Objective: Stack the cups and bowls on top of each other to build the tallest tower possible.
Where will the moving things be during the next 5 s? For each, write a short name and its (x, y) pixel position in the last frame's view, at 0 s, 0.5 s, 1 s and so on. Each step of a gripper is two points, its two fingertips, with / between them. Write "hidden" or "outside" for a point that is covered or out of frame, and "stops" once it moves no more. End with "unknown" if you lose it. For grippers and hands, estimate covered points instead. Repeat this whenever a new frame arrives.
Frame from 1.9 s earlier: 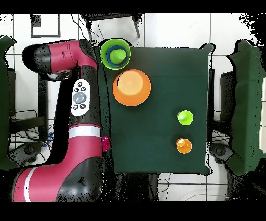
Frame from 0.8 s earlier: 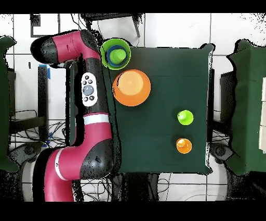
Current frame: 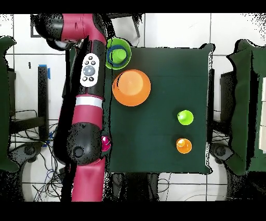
small red bowl: hidden (82, 47) (83, 44) (88, 37) (95, 29) (105, 24) (115, 21) (124, 23) (132, 30) (127, 41) (123, 48)
gripper: (80, 43)/(80, 43) (73, 38)/(73, 38) (73, 38)/(73, 38) (78, 31)/(78, 31) (85, 22)/(85, 22) (93, 17)/(93, 17) (103, 16)/(103, 16) (113, 19)/(113, 19) (123, 26)/(123, 26) (121, 40)/(121, 40) (106, 56)/(106, 56)

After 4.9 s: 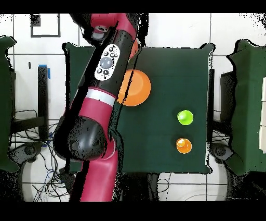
small red bowl: (125, 47) (116, 54) (111, 59) (118, 60) hidden hidden hidden (112, 45) (113, 49) (111, 59) (105, 68)
gripper: (110, 52)/(110, 52) (100, 59)/(100, 59) (101, 60)/(101, 60) (111, 58)/(111, 58) (117, 54)/(117, 54) (113, 50)/(113, 50) (104, 45)/(104, 45) (101, 45)/(101, 45) (107, 50)/(107, 50) (103, 62)/(103, 62) (97, 72)/(97, 72)

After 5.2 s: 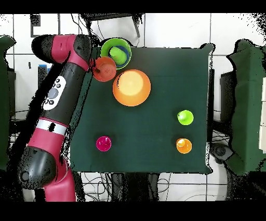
small red bowl: (104, 69) (115, 61) (122, 50) (118, 48) (110, 47) (110, 48) (109, 49) (112, 53) (115, 59) (117, 63) (120, 62)
gripper: (98, 71)/(98, 71) (109, 61)/(109, 61) (115, 52)/(115, 52) (108, 50)/(108, 50) (102, 49)/(102, 49) (102, 50)/(102, 50) (102, 50)/(102, 50) (104, 52)/(104, 52) (109, 60)/(109, 60) (110, 62)/(110, 62) (113, 60)/(113, 60)

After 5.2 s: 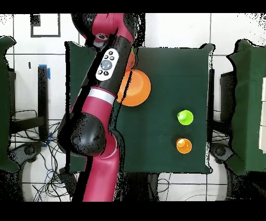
small red bowl: (123, 60) (124, 57) (120, 56) (117, 56) (116, 59) (115, 59) (115, 55) (116, 51) (121, 46) (122, 49) (120, 47)
green bowl: (119, 55) hidden (116, 54) (115, 54) (115, 54) (115, 54) (115, 54) (117, 51) (120, 47) (118, 51) (117, 53)
gripper: (115, 57)/(115, 57) (116, 55)/(116, 55) (110, 56)/(110, 56) (107, 55)/(107, 55) (107, 55)/(107, 55) (105, 49)/(113, 51) (108, 44)/(115, 45) (108, 44)/(115, 45) (112, 44)/(112, 44) (112, 44)/(112, 44) (109, 45)/(109, 45)

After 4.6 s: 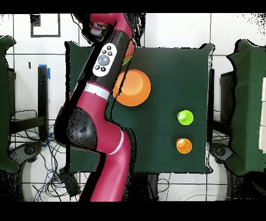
small red bowl: (122, 48) (119, 47) (117, 49) (124, 51) (138, 60) (146, 71) (138, 82) (143, 80) (149, 76) (148, 74) (148, 78)
gripper: (112, 44)/(112, 44) (109, 46)/(109, 46) (105, 48)/(105, 48) (110, 50)/(110, 50) (126, 57)/(126, 57) (137, 72)/(137, 72) (128, 85)/(128, 85) (133, 78)/(133, 78) (136, 78)/(142, 79) (136, 79)/(143, 80) (137, 81)/(137, 81)

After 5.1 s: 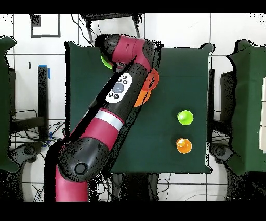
small red bowl: (148, 79) (147, 80) (143, 81) (140, 82) (135, 85) (132, 86) (129, 86) hidden hidden (126, 86) (127, 87)
gripper: (137, 81)/(137, 81) (136, 81)/(136, 81) (132, 83)/(132, 83) (129, 83)/(129, 83) (124, 85)/(124, 85) (121, 87)/(121, 87) (118, 88)/(126, 88) (117, 90)/(125, 90) (114, 95)/(122, 95) (113, 95)/(121, 95) (112, 91)/(120, 91)

